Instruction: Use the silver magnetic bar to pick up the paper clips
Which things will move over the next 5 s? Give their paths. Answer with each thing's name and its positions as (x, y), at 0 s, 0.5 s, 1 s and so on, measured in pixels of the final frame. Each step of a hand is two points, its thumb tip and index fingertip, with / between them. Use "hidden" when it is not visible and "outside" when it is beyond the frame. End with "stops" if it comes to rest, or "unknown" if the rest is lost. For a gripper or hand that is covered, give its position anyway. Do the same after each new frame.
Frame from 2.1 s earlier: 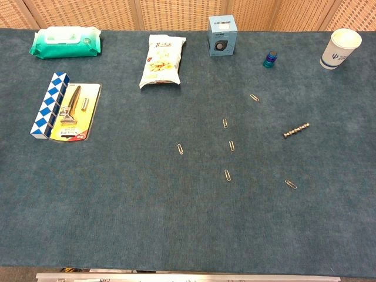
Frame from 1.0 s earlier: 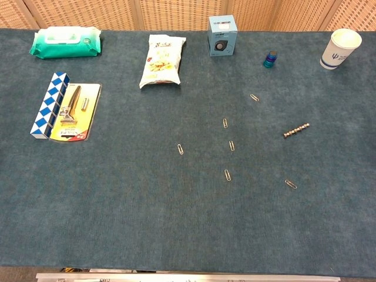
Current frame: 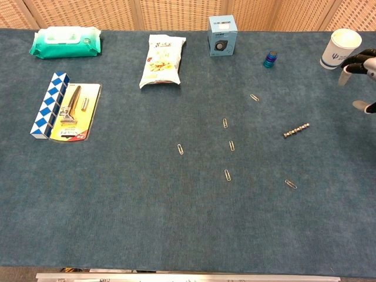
silver and black robot hand: (354, 103)/(341, 84) (333, 116)/(320, 99) (322, 126)/(311, 111) (315, 127)/(306, 117) (312, 129)/(305, 121) (310, 129)/(304, 121) (309, 130)/(302, 119) (307, 131)/(300, 120) (305, 131)/(300, 121) (304, 130)/(301, 122) (303, 128)/(300, 122)

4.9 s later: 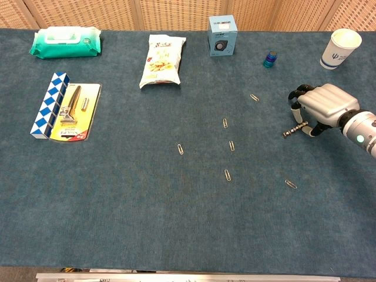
silver beaded magnetic bar: (295, 129) (295, 128) (294, 126) (292, 127) (289, 133) (294, 154) (303, 168) (304, 173) (296, 168) (284, 156) (266, 139)
metal paper clip: (291, 184) (291, 184) (291, 184) (291, 184) (291, 184) (291, 184) (291, 184) (290, 184) (285, 179) (273, 167) (256, 150)
silver and black robot hand: (303, 128)/(300, 122) (304, 127)/(301, 121) (303, 123)/(300, 118) (300, 124)/(297, 118) (296, 130)/(293, 124) (302, 151)/(298, 145) (311, 166)/(306, 160) (312, 171)/(307, 165) (304, 166)/(299, 160) (291, 153)/(286, 147) (271, 136)/(266, 130)

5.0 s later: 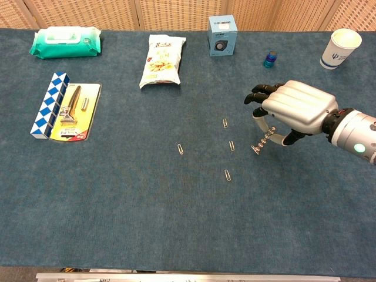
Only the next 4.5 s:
silver beaded magnetic bar: (266, 139) (246, 131) (239, 127) (237, 119) (235, 113) (241, 115) (269, 125) (290, 129) (291, 132) (291, 132)
metal paper clip: (256, 150) (237, 142) (230, 138) (229, 130) (227, 124) (233, 126) (258, 135) (275, 136) stops
metal paper clip: (231, 146) (231, 146) (230, 142) (231, 134) (228, 127) (233, 130) (259, 139) (276, 138) (279, 140) (279, 140)
metal paper clip: (225, 123) (225, 123) (225, 123) (225, 123) (228, 122) (236, 125) (261, 134) (275, 136) stops
silver and black robot hand: (271, 136)/(266, 130) (250, 127)/(246, 122) (243, 124)/(239, 119) (242, 117)/(239, 111) (238, 110)/(235, 105) (245, 112)/(242, 108) (274, 126)/(267, 115) (304, 136)/(281, 103) (331, 129)/(311, 89) outside

